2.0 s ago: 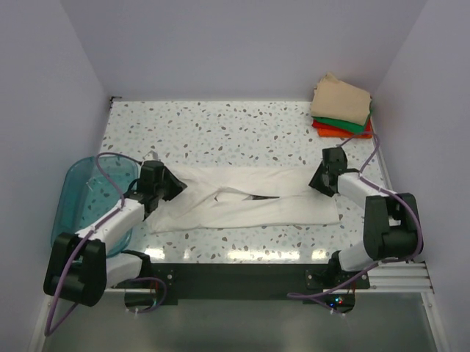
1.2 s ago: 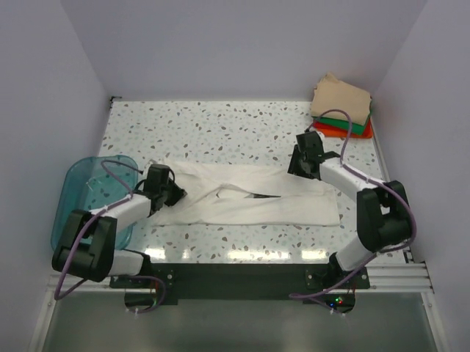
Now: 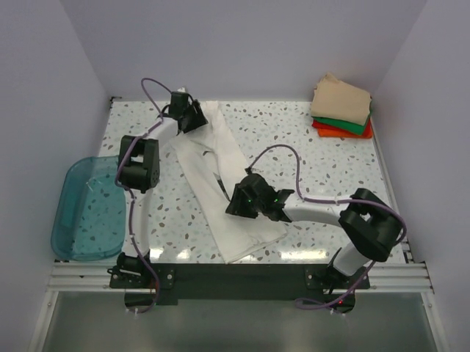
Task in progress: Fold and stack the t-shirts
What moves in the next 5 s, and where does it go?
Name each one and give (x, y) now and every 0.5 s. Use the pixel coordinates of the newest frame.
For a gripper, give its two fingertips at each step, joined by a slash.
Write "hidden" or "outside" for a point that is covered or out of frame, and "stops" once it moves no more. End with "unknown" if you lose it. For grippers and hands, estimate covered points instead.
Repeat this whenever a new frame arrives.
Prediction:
robot's left gripper: (196, 127)/(207, 122) (206, 115)/(218, 109) (200, 155)/(208, 151) (207, 223)/(213, 221) (210, 246)/(219, 244) (220, 250)/(223, 250) (215, 253)/(215, 253) (209, 261)/(209, 261) (205, 262)/(213, 262) (203, 254)/(210, 253) (196, 226)/(206, 223)
robot's right gripper: (227, 211)/(236, 212) (231, 198)/(241, 198) (263, 212)/(273, 211) (272, 224)/(283, 223) (272, 229)/(282, 228) (275, 230)/(280, 230) (274, 234)/(274, 234) (272, 249)/(272, 249) (270, 247)/(276, 246) (250, 212)/(260, 210) (207, 160)/(216, 159)

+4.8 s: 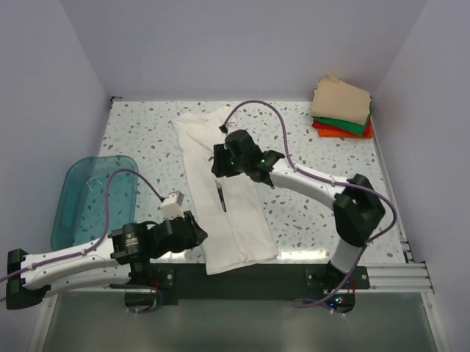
robot's left gripper: (198, 236)/(206, 234) (200, 217)/(208, 215) (205, 224)/(212, 222) (208, 230)/(213, 228) (209, 235)/(213, 234) (210, 237)/(213, 236) (210, 239)/(214, 238) (208, 237)/(213, 236) (206, 230)/(212, 229) stops
robot's right gripper: (213, 170)/(223, 168) (206, 157)/(214, 156) (204, 159)/(212, 159) (204, 159)/(211, 160) (205, 156)/(206, 157) (209, 155)/(209, 155) (212, 152)/(212, 152) (210, 150)/(216, 149) (217, 143)/(226, 142) (219, 151)/(228, 151) (218, 148)/(225, 148)

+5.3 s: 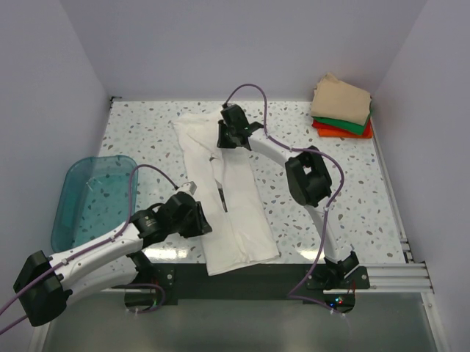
white t-shirt: (224, 193) (224, 193) (224, 193) (224, 193) (224, 193) (224, 193) (223, 188) (219, 171) (218, 167) stops
robot's left gripper: (204, 230)/(211, 229) (204, 230)/(211, 229) (204, 230)/(211, 229) (200, 228)/(210, 225) (188, 182)/(196, 177) (193, 161)/(196, 160) (196, 146)/(198, 145) (197, 127)/(204, 123) (183, 131)/(189, 127) (203, 207)/(207, 205) (218, 217)/(222, 216)
robot's right gripper: (219, 145)/(222, 145) (213, 151)/(213, 151) (202, 159)/(202, 159) (198, 155)/(212, 153) (238, 158)/(250, 159) (242, 168)/(248, 168) (235, 164)/(241, 165) (232, 143)/(240, 144) (247, 156)/(255, 157) (253, 202)/(260, 202) (258, 211)/(265, 211)

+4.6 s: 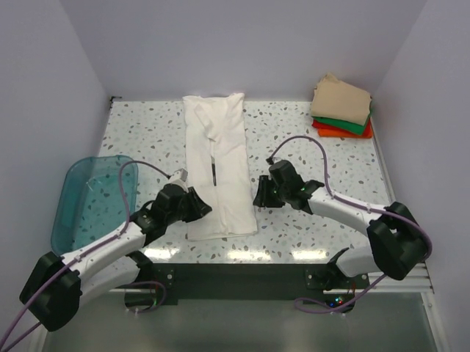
white t-shirt: (218, 167) (218, 167) (218, 167) (218, 167) (218, 167) (218, 167) (218, 163) (218, 160) (217, 155) (217, 148) (218, 145)
robot's left gripper: (206, 209)/(210, 208) (220, 223)/(223, 222) (222, 231)/(226, 230) (208, 226)/(216, 223) (181, 239)/(191, 233) (183, 238)/(191, 232) (194, 237)/(194, 237) (208, 231)/(208, 231) (199, 186)/(199, 186) (193, 156)/(193, 156) (194, 148)/(194, 148)
robot's right gripper: (254, 203)/(261, 203) (259, 213)/(266, 213) (251, 224)/(257, 223) (248, 231)/(259, 229) (248, 235)/(260, 234) (246, 230)/(254, 231) (252, 232)/(252, 232) (256, 229)/(256, 229) (232, 179)/(232, 179) (232, 148)/(232, 148) (238, 140)/(238, 140)

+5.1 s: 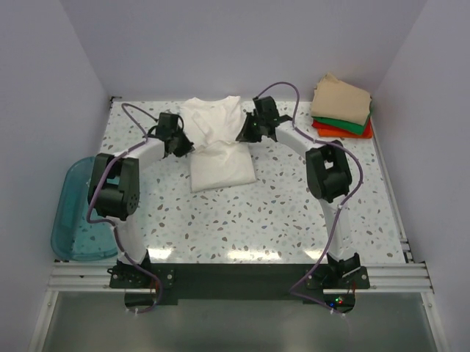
robot's left gripper: (193, 148)/(193, 148) (188, 147)/(192, 144) (192, 138)/(194, 137) (205, 144)/(205, 144) (196, 141)/(196, 141) (197, 139)/(201, 137) (209, 178)/(209, 178) (201, 183)/(204, 181) (191, 200)/(198, 195) (196, 197)/(202, 192) (200, 192)/(200, 192)
robot's right gripper: (238, 139)/(238, 139) (239, 133)/(241, 134) (237, 132)/(246, 135) (225, 139)/(233, 140) (235, 142)/(243, 144) (241, 142)/(250, 144) (237, 169)/(245, 172) (249, 178)/(257, 180) (257, 181)/(266, 184) (256, 182)/(263, 184) (258, 183)/(258, 183)

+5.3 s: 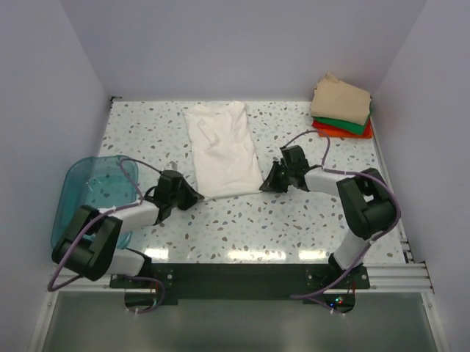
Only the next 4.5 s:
white t-shirt: (223, 153) (233, 176) (236, 173) (235, 165) (234, 153) (230, 148) stops
robot's left gripper: (202, 197)/(202, 197) (208, 221)/(208, 221) (215, 205)/(215, 205) (207, 168)/(207, 168) (201, 137)/(201, 137) (197, 130)/(197, 129) (190, 125)/(192, 123) (207, 135)/(207, 135) (198, 134)/(199, 133) (203, 125)/(206, 122)
robot's right gripper: (261, 189)/(261, 189) (276, 208)/(276, 208) (280, 200)/(280, 200) (264, 159)/(264, 159) (256, 120)/(256, 120) (251, 120)/(253, 121) (254, 115)/(262, 120) (230, 123)/(238, 126) (247, 115)/(252, 120) (253, 114)/(259, 120)

